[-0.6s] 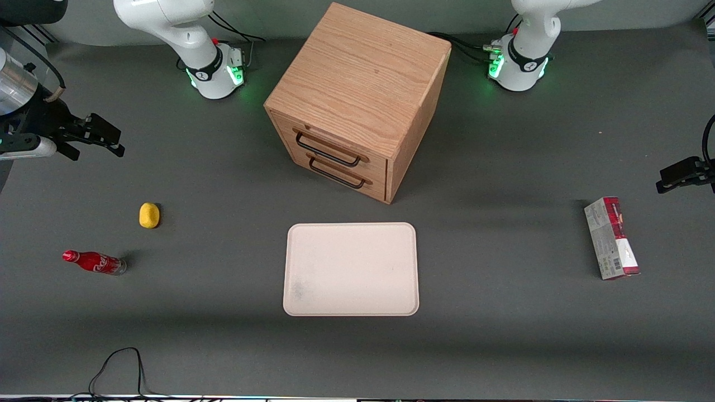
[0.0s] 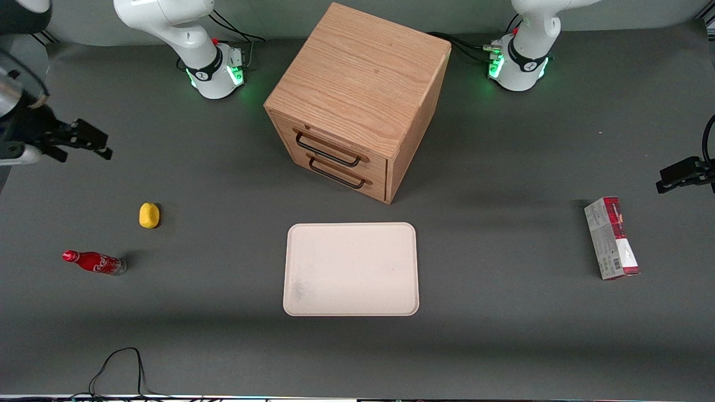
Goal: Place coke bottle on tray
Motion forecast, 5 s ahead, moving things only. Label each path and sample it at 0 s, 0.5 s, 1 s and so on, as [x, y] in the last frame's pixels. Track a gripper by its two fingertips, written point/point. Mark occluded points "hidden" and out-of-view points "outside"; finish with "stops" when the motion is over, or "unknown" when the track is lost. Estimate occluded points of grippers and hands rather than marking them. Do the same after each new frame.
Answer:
red coke bottle: [97, 262] [97, 262] [97, 262] [97, 262] [97, 262] [98, 263] [96, 263] [81, 250] [114, 234] [212, 233] [265, 249]
gripper: [69, 159]/[110, 157] [15, 215]/[57, 209] [35, 247]/[71, 240] [59, 257]/[91, 251] [67, 259]/[89, 254] [71, 261]/[88, 258] [74, 263]/[85, 261] [44, 247]/[57, 244] [72, 224]/[87, 219] [191, 215]/[207, 212] [262, 259]/[275, 258]

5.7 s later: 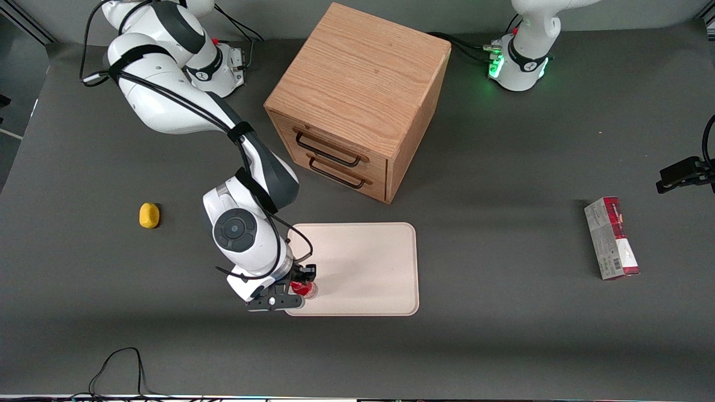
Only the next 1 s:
gripper: [290, 283]/[306, 282] [275, 277]/[311, 277] [204, 220]/[244, 223]

